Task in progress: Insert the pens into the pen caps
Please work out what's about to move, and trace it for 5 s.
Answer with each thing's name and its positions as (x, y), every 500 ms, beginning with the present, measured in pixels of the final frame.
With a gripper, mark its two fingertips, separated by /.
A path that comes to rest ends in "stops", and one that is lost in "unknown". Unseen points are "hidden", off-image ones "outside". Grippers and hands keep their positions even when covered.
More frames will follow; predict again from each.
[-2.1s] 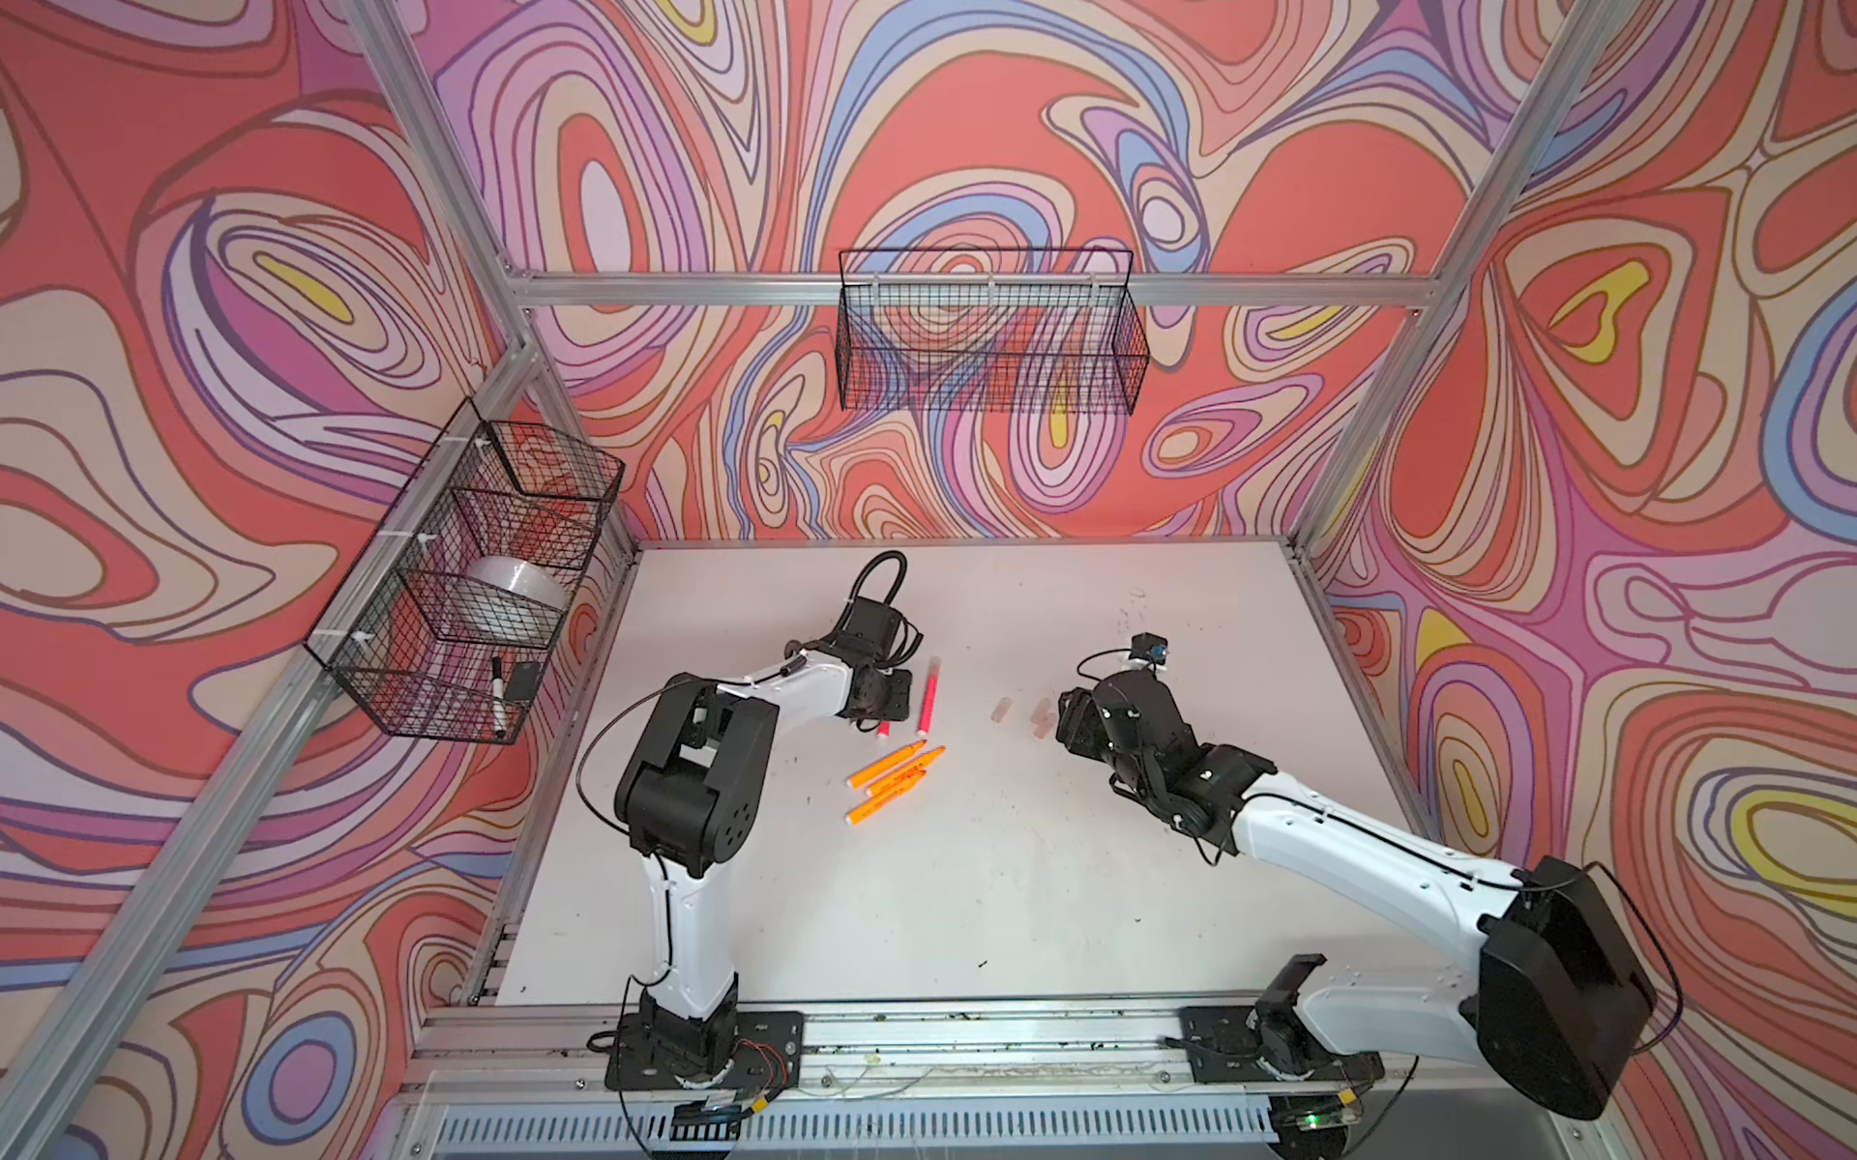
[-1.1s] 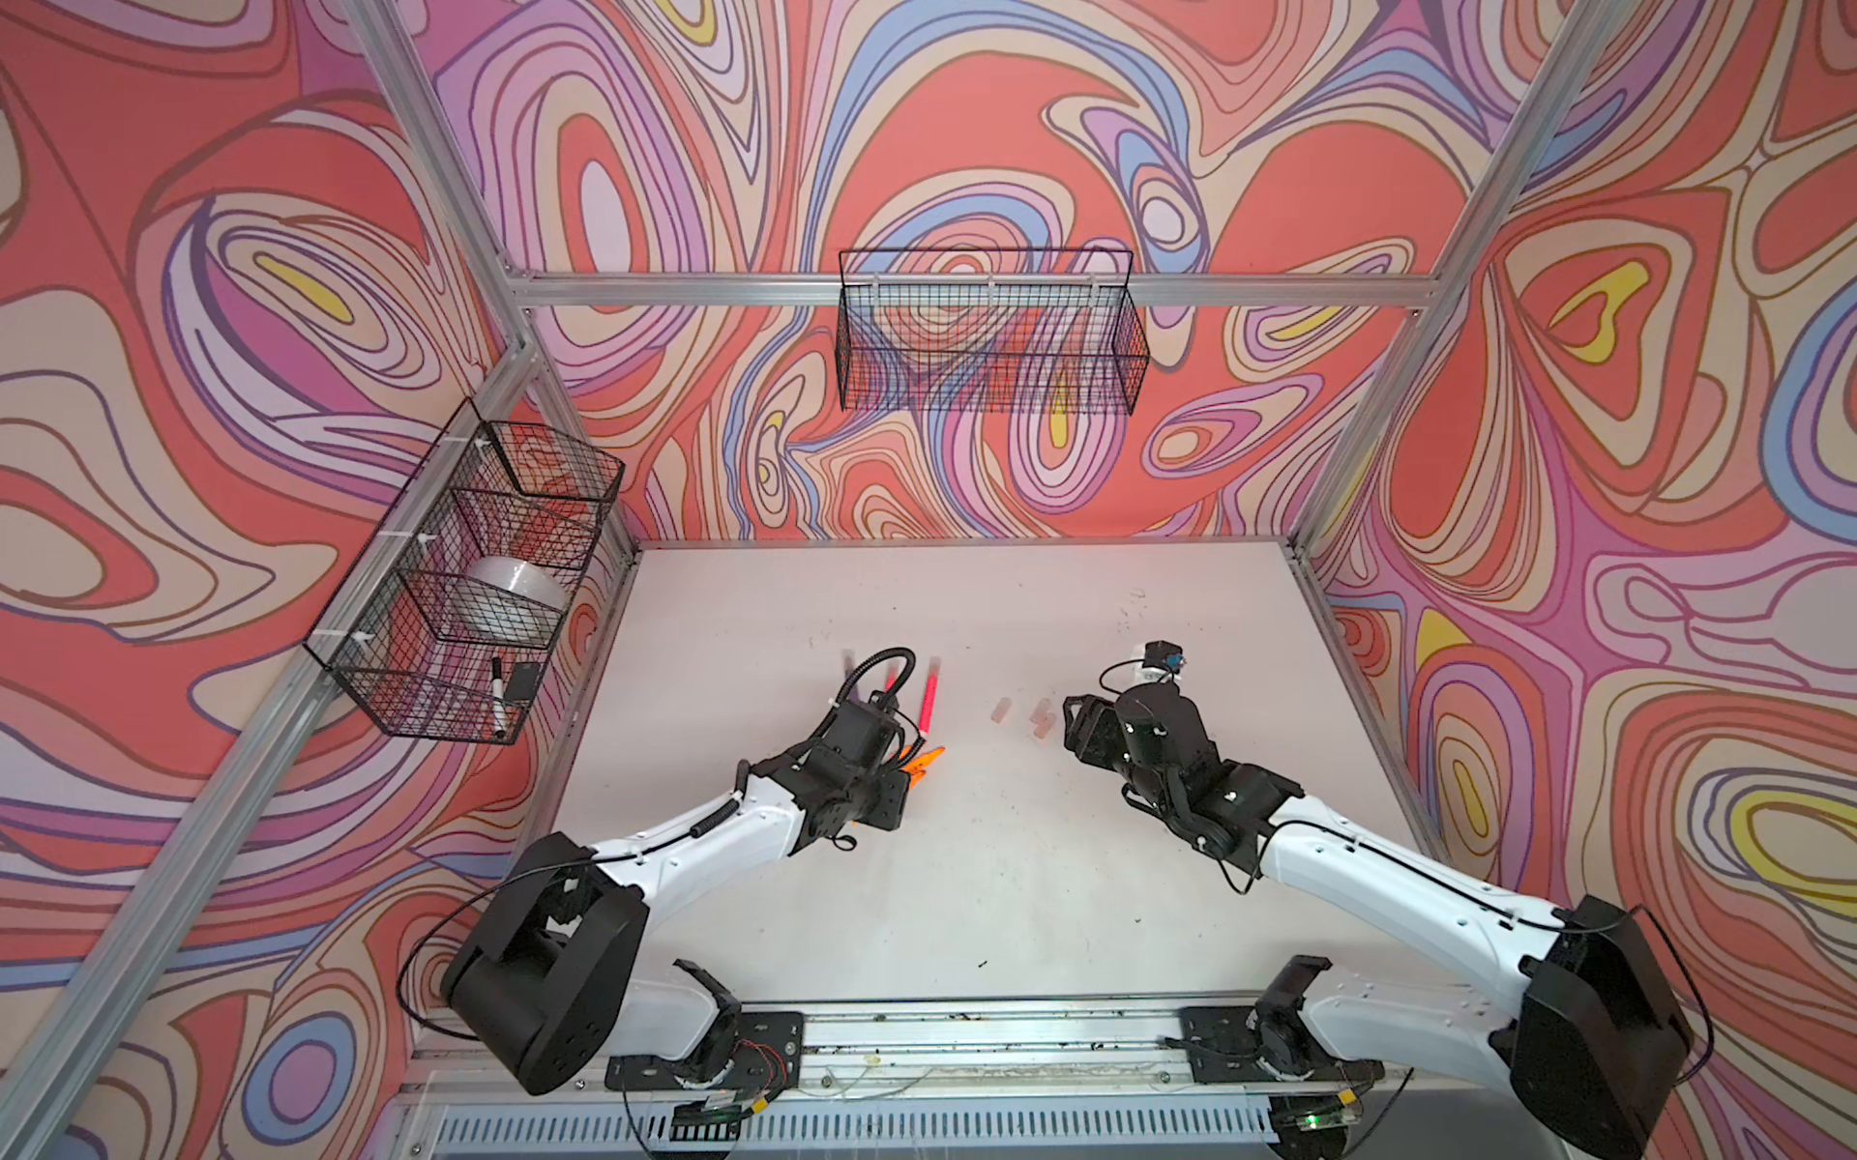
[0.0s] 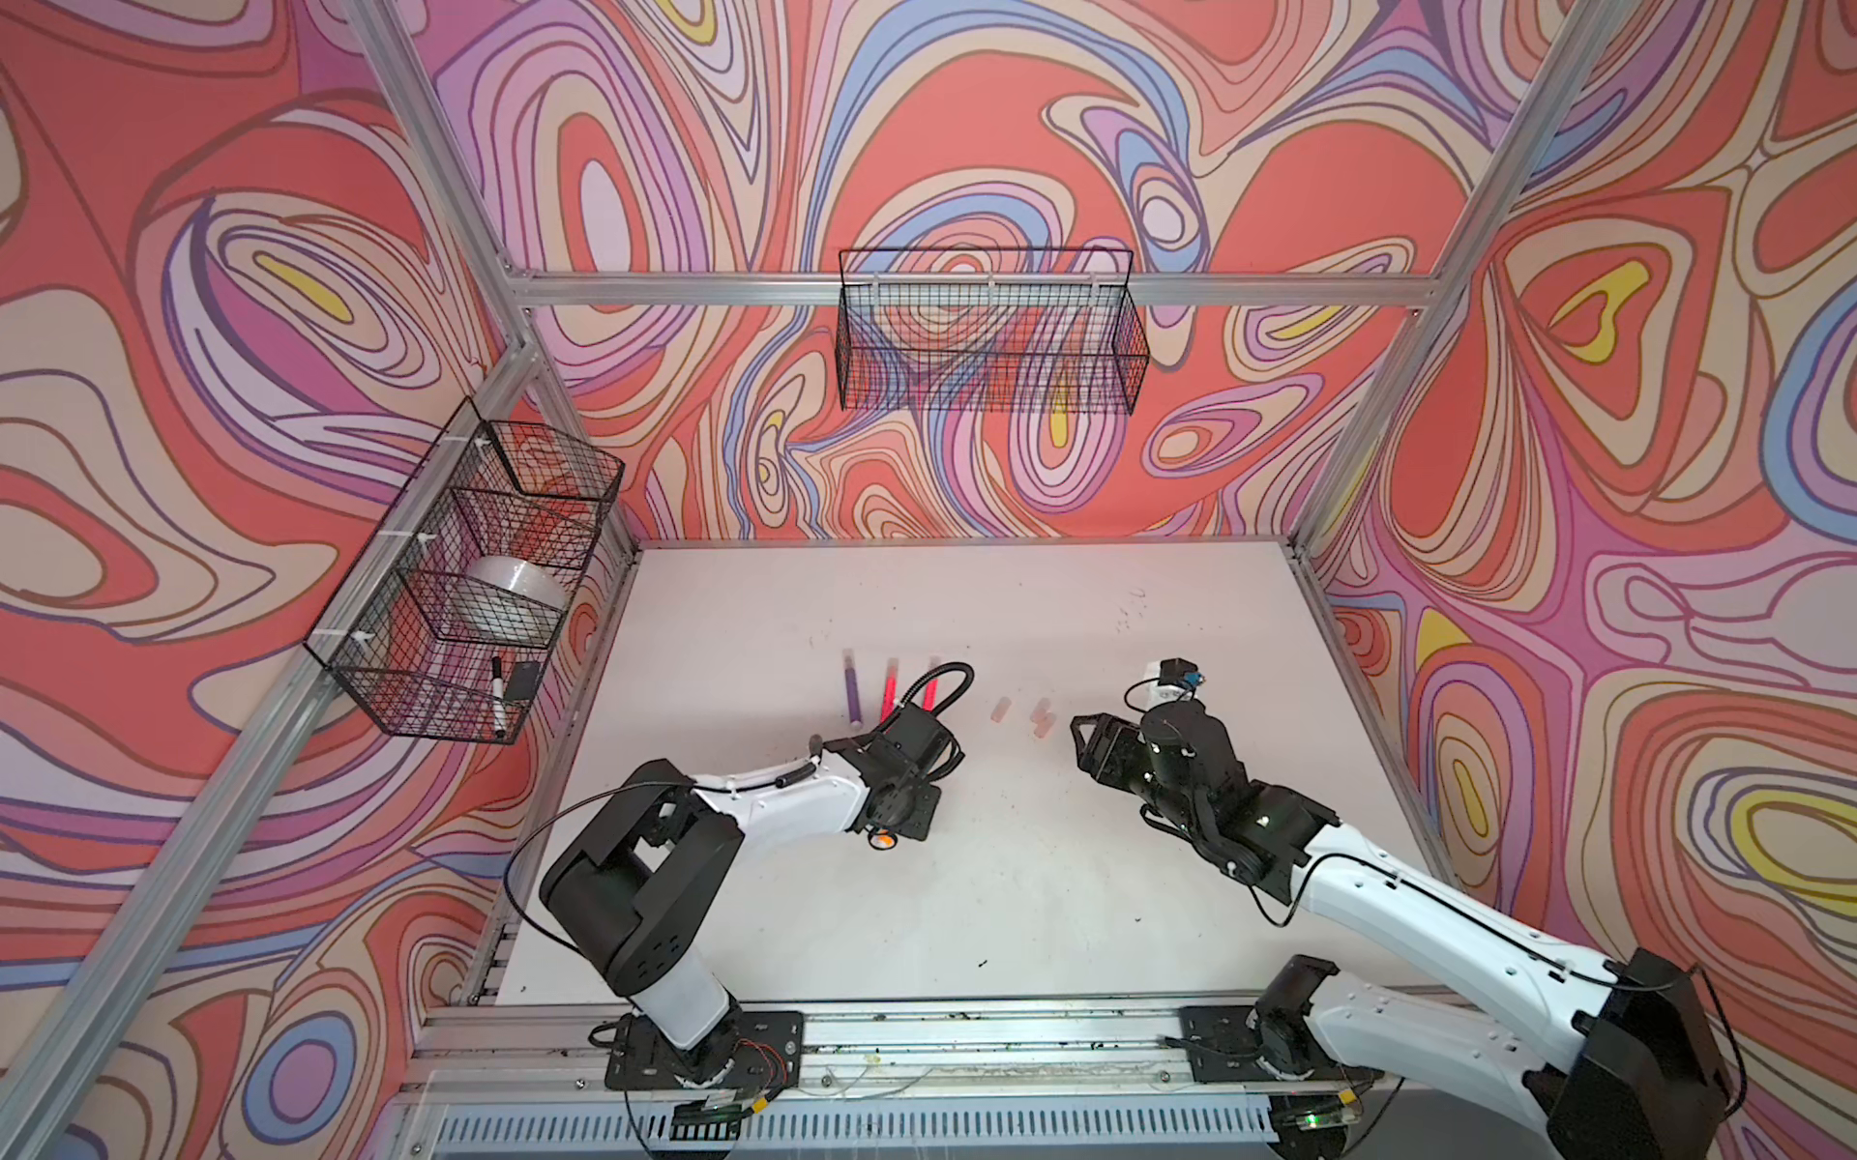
orange pen: hidden (923, 788) (955, 768) (974, 770) (979, 768) (979, 760) (971, 745) (897, 712) (895, 723) stops
robot's left gripper: (900, 806)/(916, 812) (920, 802)/(925, 804) (966, 748)/(972, 750) (980, 766)/(985, 769) (979, 764)/(984, 767) (972, 761)/(992, 773) (976, 763)/(981, 766) (881, 711)/(890, 713) (900, 741)/(908, 743) stops
robot's right gripper: (1075, 721)/(1115, 735) (1069, 723)/(1106, 737) (989, 744)/(1016, 753) (979, 733)/(1000, 742) (975, 733)/(980, 735) (970, 728)/(974, 730) (961, 725)/(979, 734) (1032, 708)/(1058, 718) (1039, 707)/(1063, 712) (1040, 718)/(1062, 723) (1045, 724)/(1059, 727)

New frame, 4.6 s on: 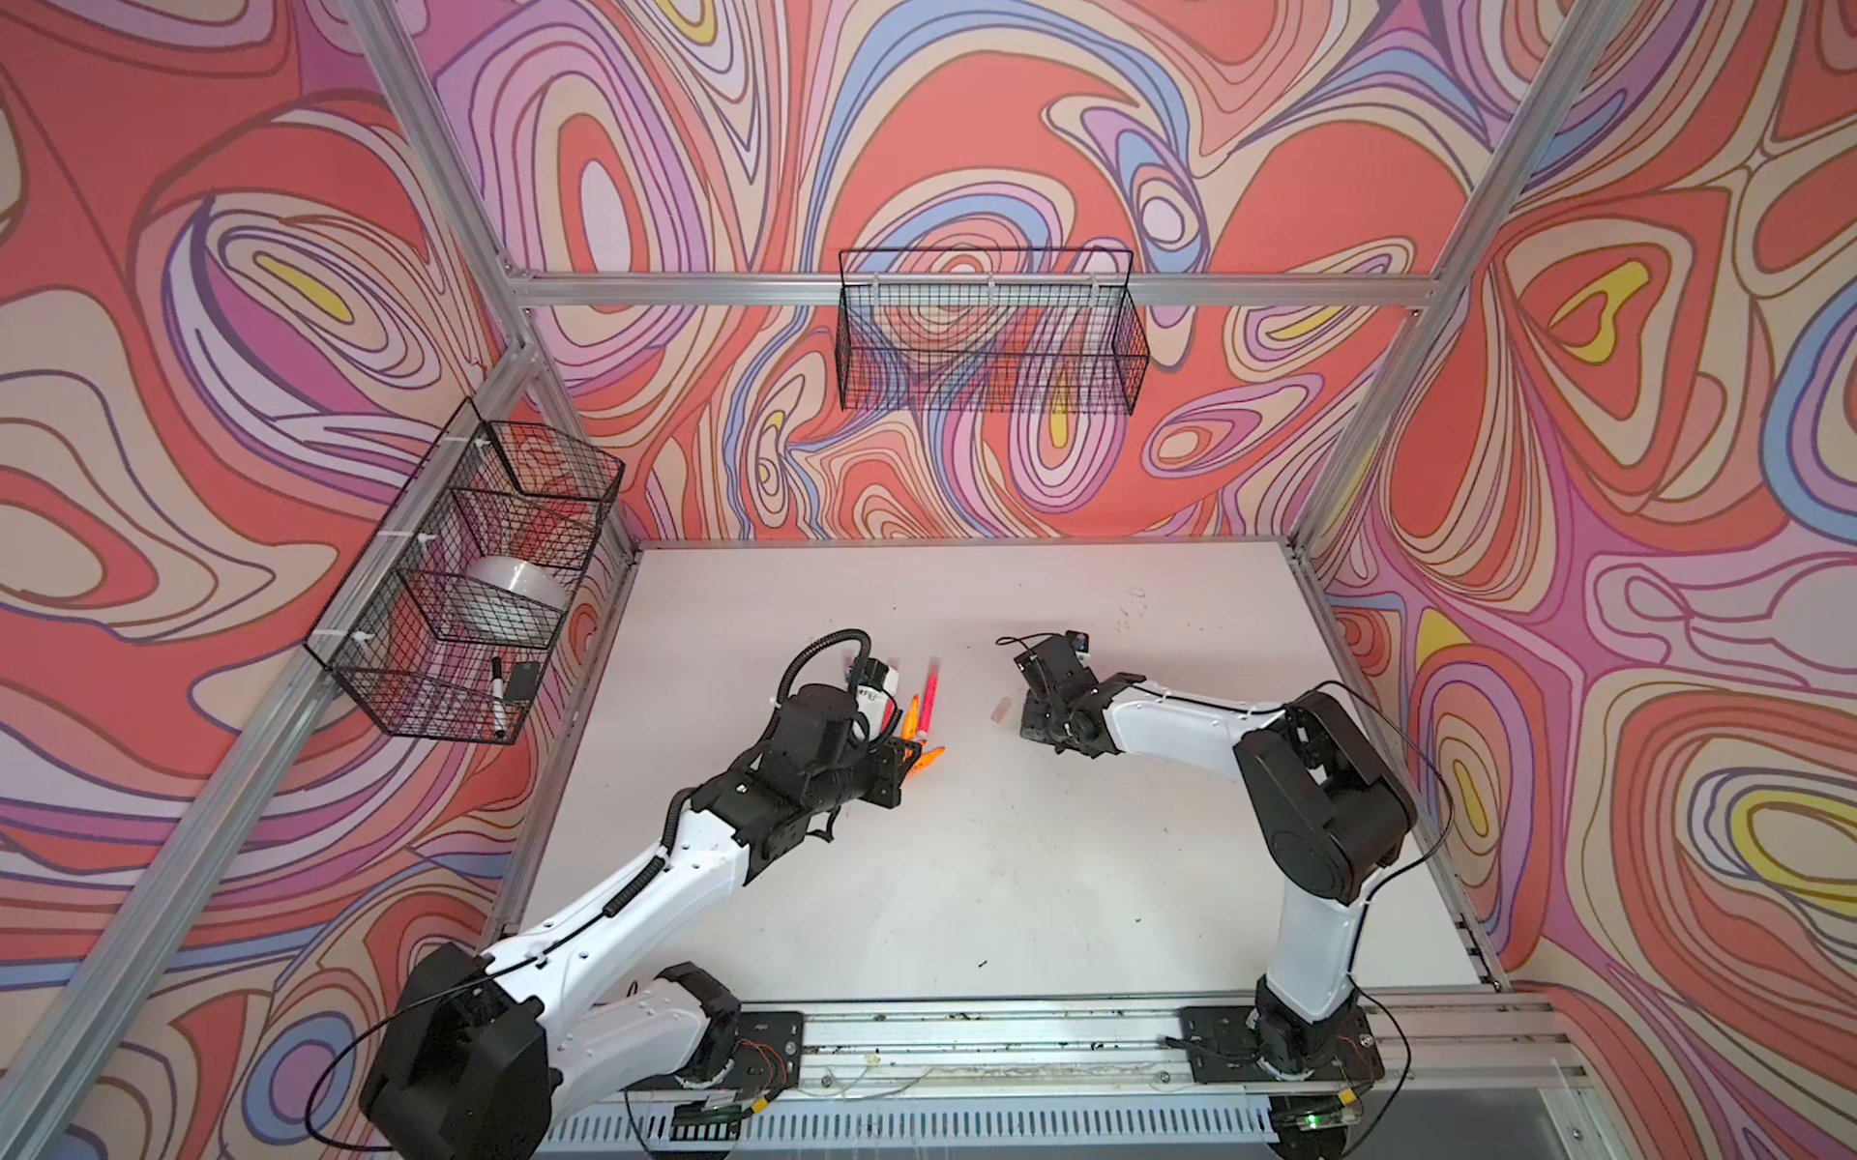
orange pen: (908, 728) (908, 728) (908, 728) (915, 733) (963, 773) (996, 781) (1015, 777) stops
robot's left gripper: (909, 748)/(917, 750) (910, 748)/(918, 750) (912, 749)/(919, 751) (917, 748)/(924, 750) (978, 781)/(985, 786) (1014, 778)/(1020, 783) (1032, 769)/(1038, 773) stops
robot's right gripper: (1039, 717)/(1061, 722) (1047, 724)/(1061, 727) (1050, 719)/(1063, 721) (1050, 715)/(1057, 716) (1079, 690)/(1085, 692) (1066, 664)/(1069, 666) (1027, 677)/(1029, 678) stops

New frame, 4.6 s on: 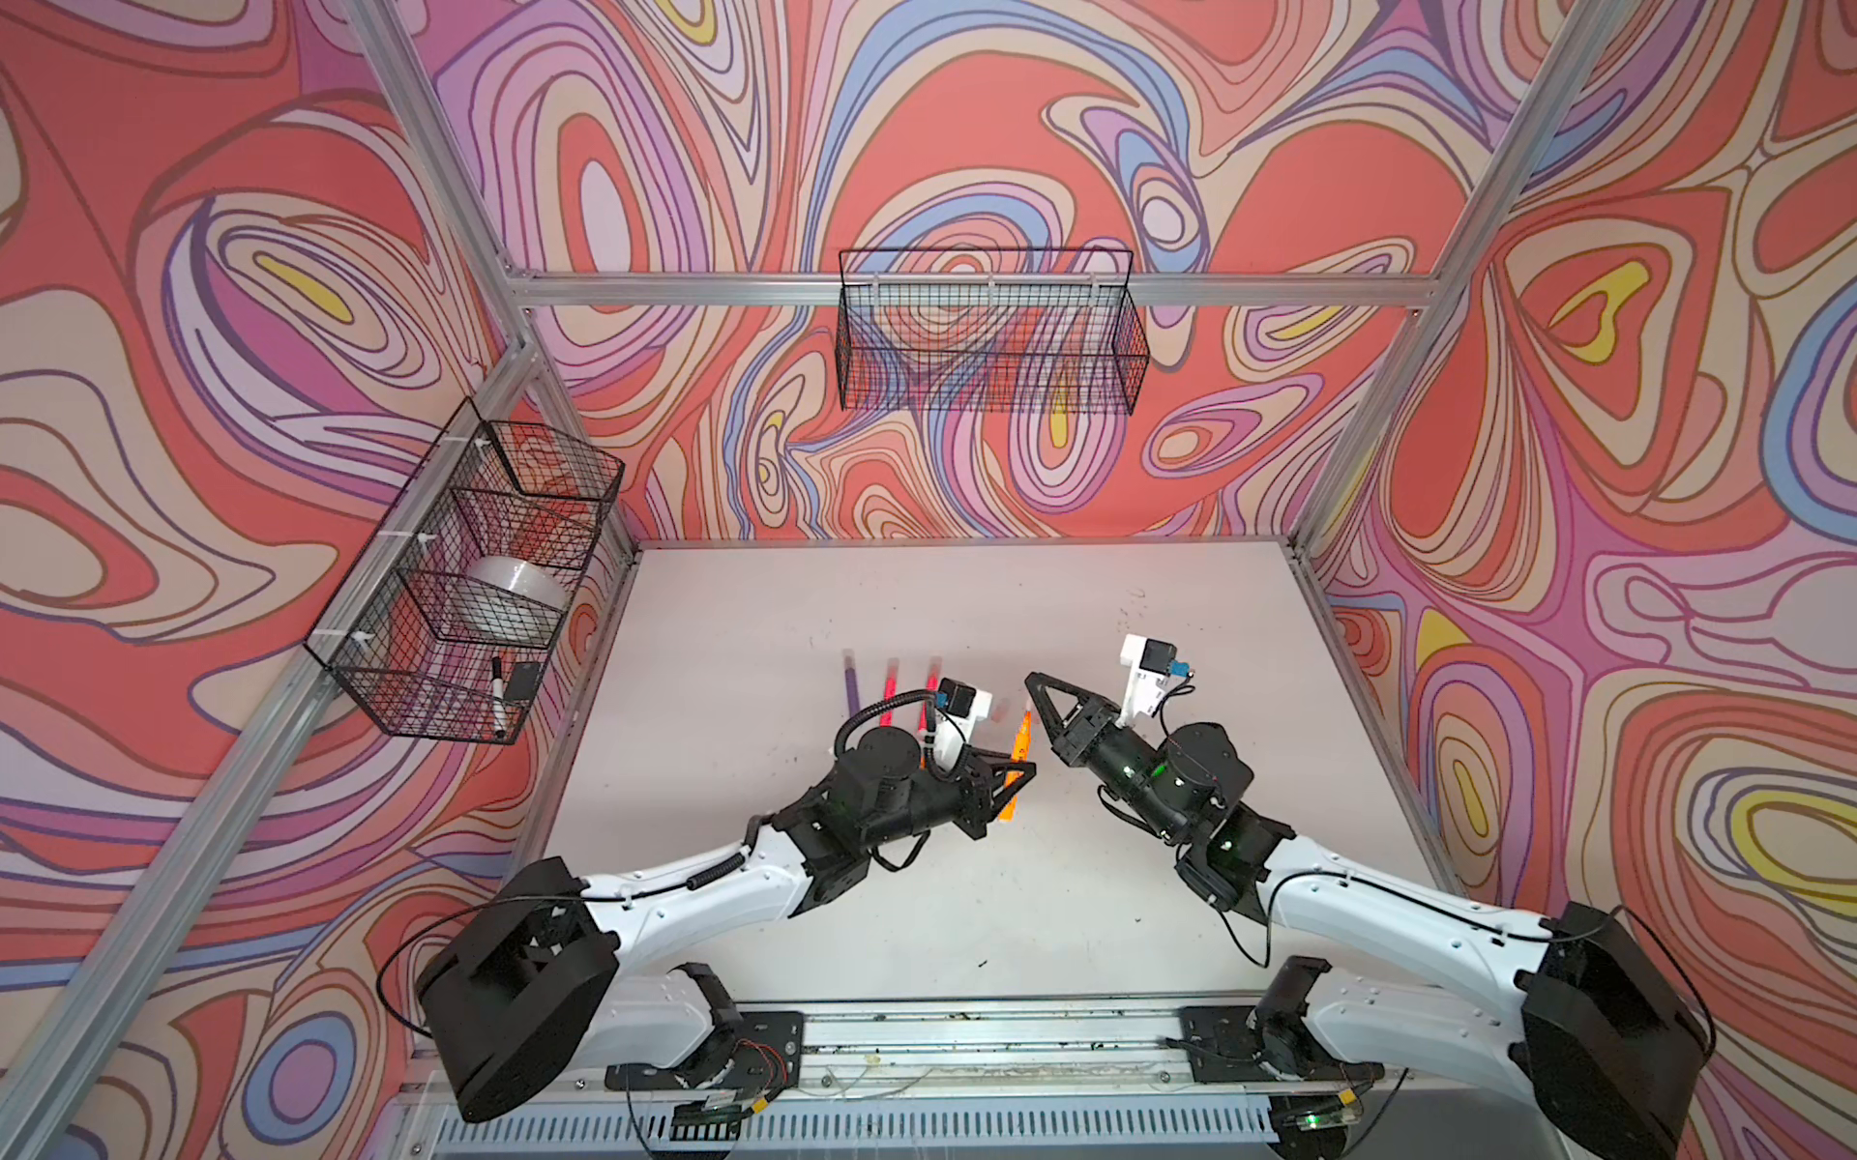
orange pen: (1016, 768) (1016, 768) (1016, 768) (1016, 768) (1016, 768) (1015, 768) (1011, 768) (1000, 764) (990, 759) stops
translucent pen cap: (1030, 687) (1030, 688) (1030, 689) (1030, 689) (1029, 686) (1027, 696) (1023, 708) (1014, 711) (1006, 714) stops
robot's left gripper: (1027, 765)/(1033, 769) (1026, 768)/(1032, 772) (1026, 766)/(1032, 770) (1026, 766)/(1032, 770) (1024, 767)/(1030, 771) (1023, 766)/(1029, 770) (1019, 767)/(1026, 771) (1006, 743)/(1012, 747) (990, 735)/(996, 741) stops
robot's right gripper: (1030, 677)/(1033, 678) (1031, 680)/(1034, 680) (1031, 681)/(1034, 682) (1032, 674)/(1035, 675) (1029, 673)/(1033, 674) (1025, 686)/(1028, 687) (1021, 702)/(1024, 702) (1001, 723)/(1011, 721) (1033, 711)/(1060, 698) (978, 675)/(1002, 669) (978, 680)/(981, 679)

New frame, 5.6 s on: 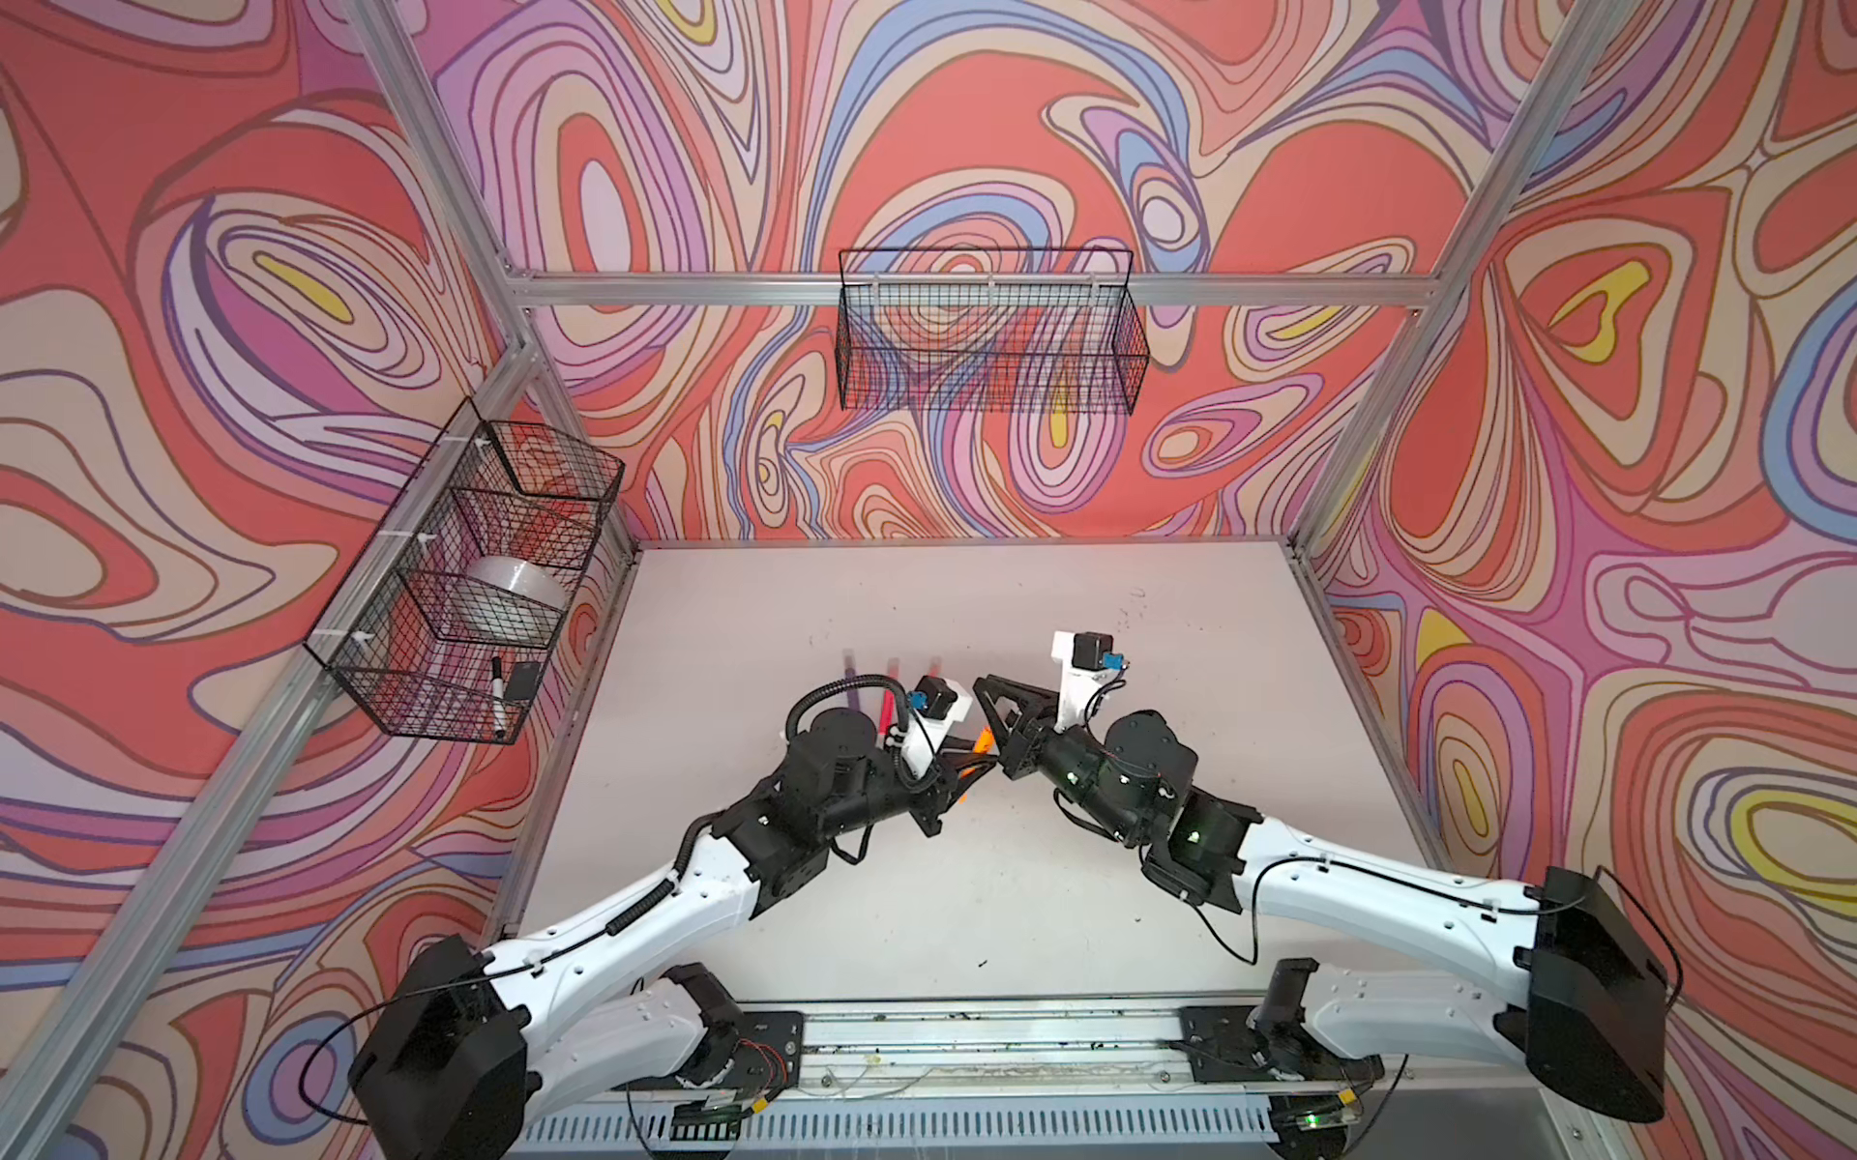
orange pen: (975, 757) (957, 760) (920, 716) hidden (821, 702) stops
translucent pen cap: (992, 719) (975, 713) (934, 670) hidden hidden hidden hidden (812, 667) stops
robot's left gripper: (984, 745)/(990, 752) (971, 739)/(977, 746) (931, 700)/(939, 705) (819, 673)/(828, 672) (817, 685)/(824, 682) (815, 703)/(834, 695) (817, 702)/(854, 695) (879, 764)/(911, 770) (888, 764)/(918, 771) (904, 776)/(929, 785) (909, 782)/(929, 790)
robot's right gripper: (975, 688)/(979, 687) (965, 680)/(970, 679) (947, 721)/(979, 722) (1026, 718)/(1074, 726) (1031, 718)/(1079, 729) (1071, 711)/(1123, 728) stops

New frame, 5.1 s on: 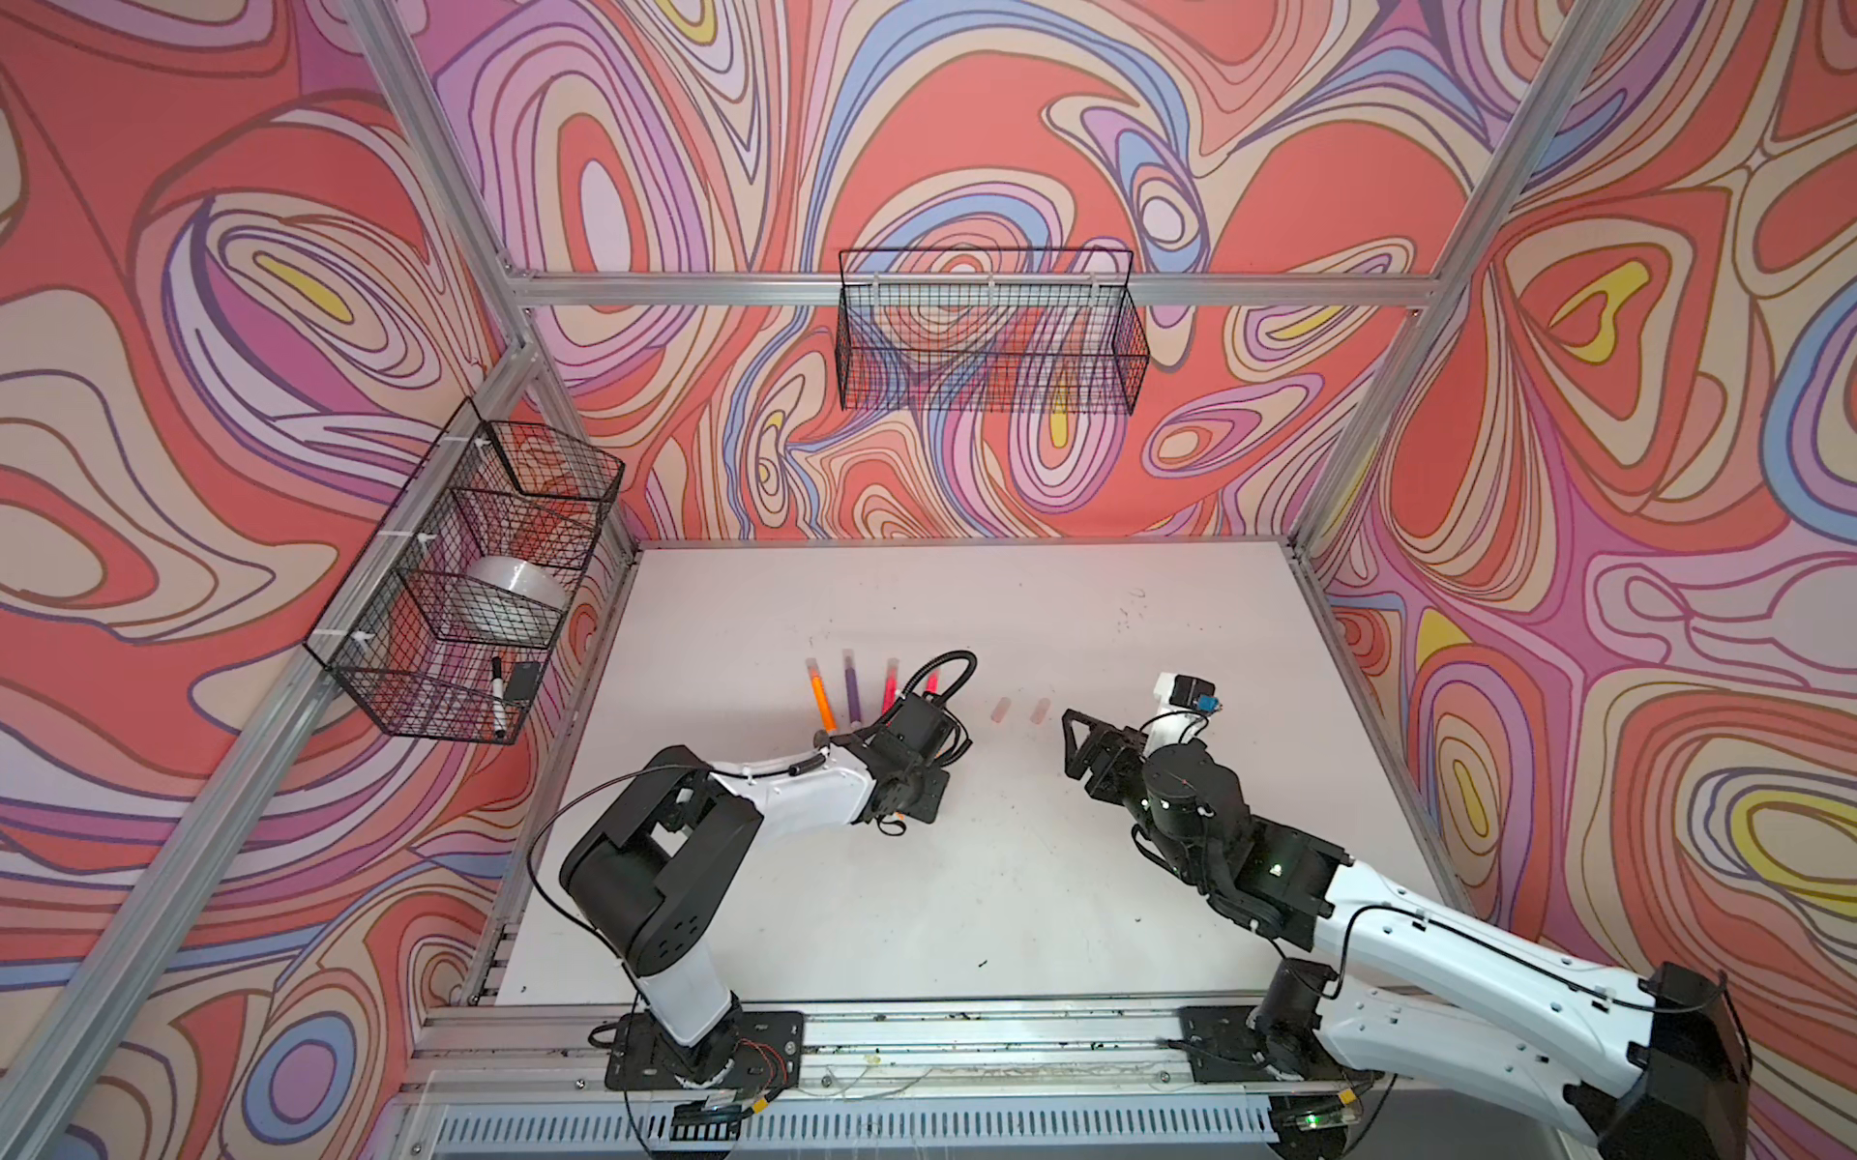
orange pen: hidden (937, 751) (956, 751) (968, 756) (978, 763) (966, 748) (897, 705) (901, 714) (907, 719) (908, 719) (939, 738)
robot's left gripper: (912, 784)/(927, 789) (926, 775)/(932, 777) (952, 758)/(958, 760) (971, 764)/(977, 767) (972, 765)/(978, 768) (967, 768)/(979, 775) (905, 724)/(913, 726) (905, 738)/(913, 740) (911, 742)/(919, 745) (912, 742)/(920, 744) (924, 751)/(931, 754)
robot's right gripper: (1068, 713)/(1121, 730) (1049, 723)/(1095, 736) (983, 740)/(1020, 748) (968, 733)/(989, 741) (967, 732)/(971, 734) (957, 729)/(961, 731) (980, 716)/(1007, 727) (1018, 675)/(1048, 685) (1035, 700)/(1061, 706) (1036, 707)/(1051, 710) (1041, 710)/(1047, 712)

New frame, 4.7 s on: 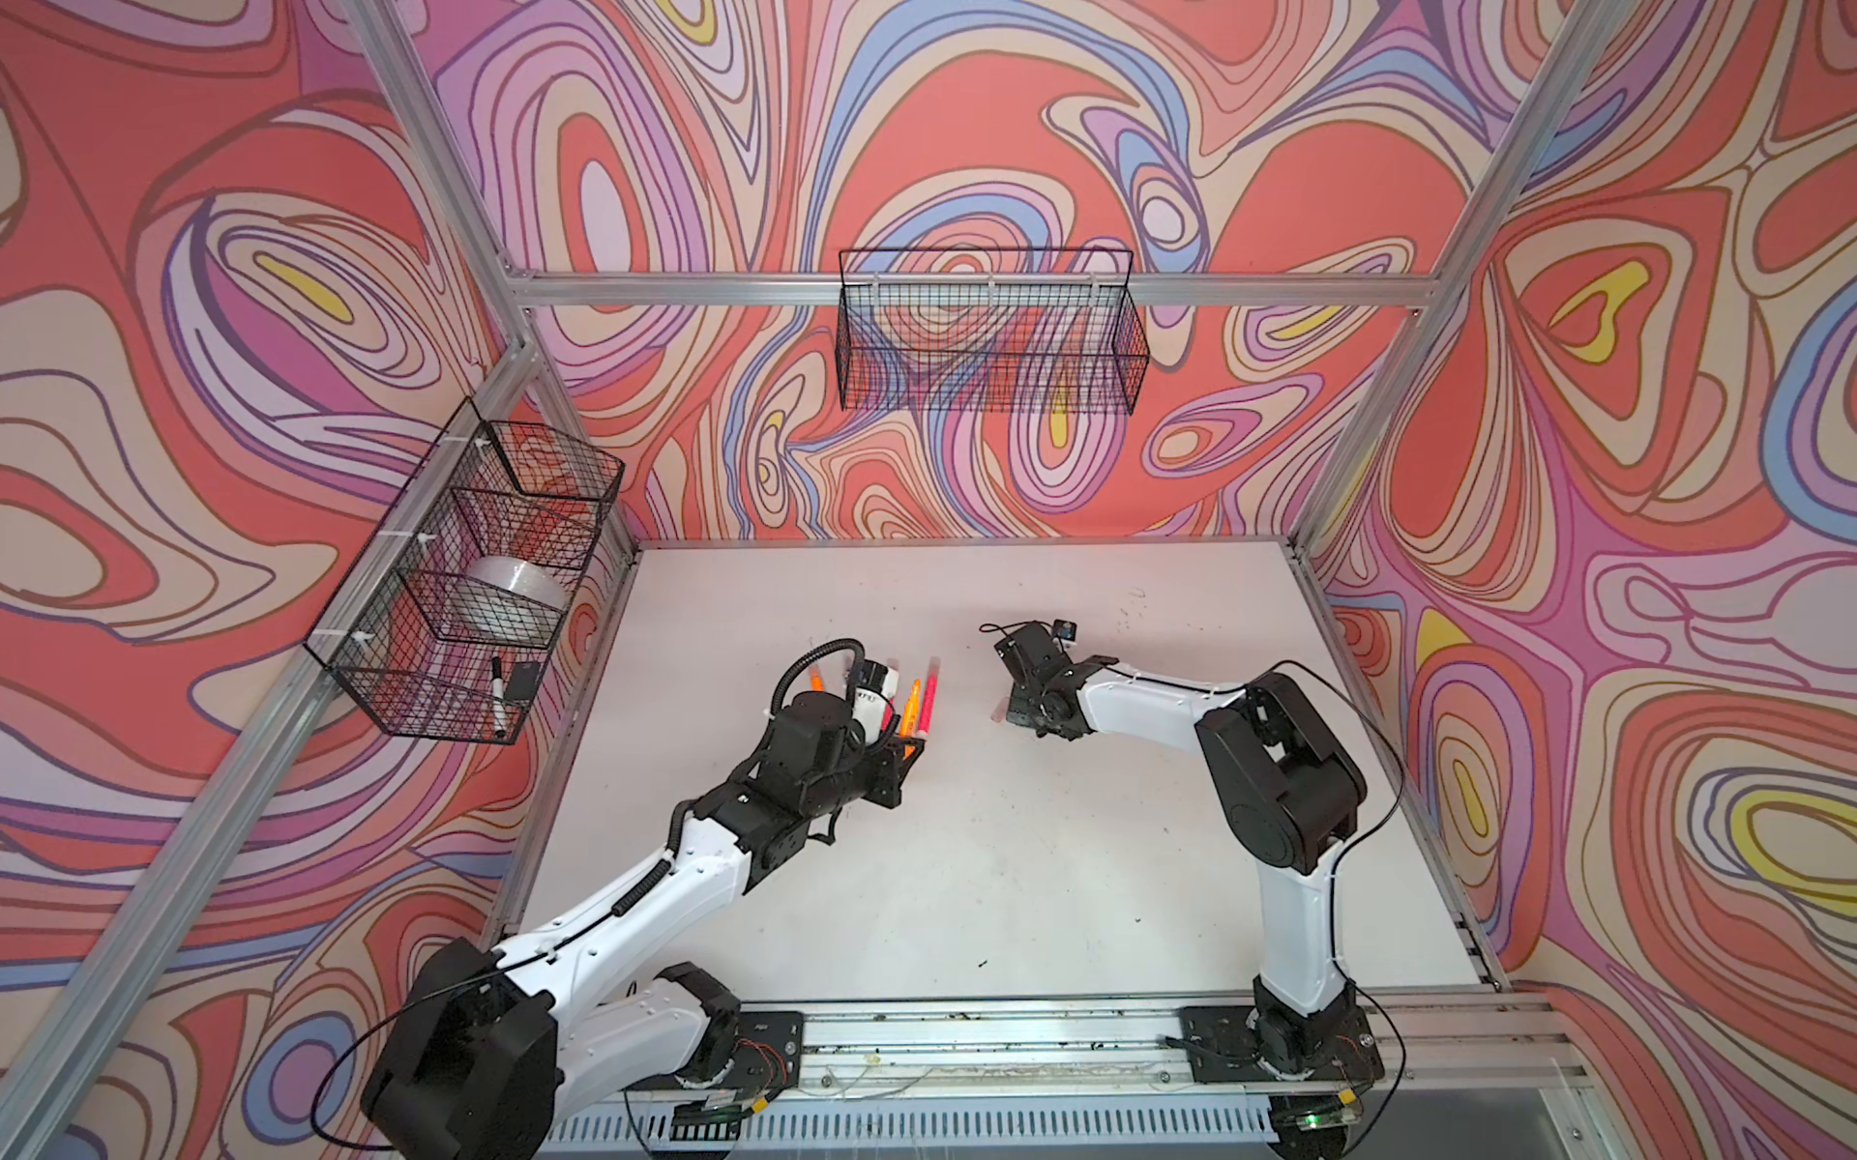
orange pen: (908, 719) (960, 750) (995, 766) (1002, 763) (1001, 758) (1000, 757) (995, 755) (987, 749) (985, 737) (989, 760) (975, 780)
translucent pen cap: hidden hidden (1030, 693) (1021, 697) (1016, 697) (1013, 699) (1008, 705) (1002, 696) (1000, 685) (1007, 716) (1001, 745)
robot's left gripper: (912, 742)/(920, 745) (958, 771)/(965, 776) (1009, 789)/(1016, 793) (1009, 778)/(1016, 782) (1006, 773)/(1013, 777) (1005, 773)/(1013, 777) (1004, 769)/(1012, 773) (998, 761)/(1005, 765) (999, 742)/(1005, 746) (996, 767)/(1003, 774) (987, 778)/(994, 785)
robot's right gripper: (1037, 706)/(1045, 708) (1054, 713)/(1060, 715) (1042, 687)/(1046, 690) (1018, 688)/(1022, 689) (1013, 687)/(1017, 689) (1014, 689)/(1018, 691) (1006, 697)/(1010, 698) (1000, 696)/(1004, 697) (985, 719)/(1007, 719) (1011, 696)/(1037, 697) (988, 690)/(1009, 691)

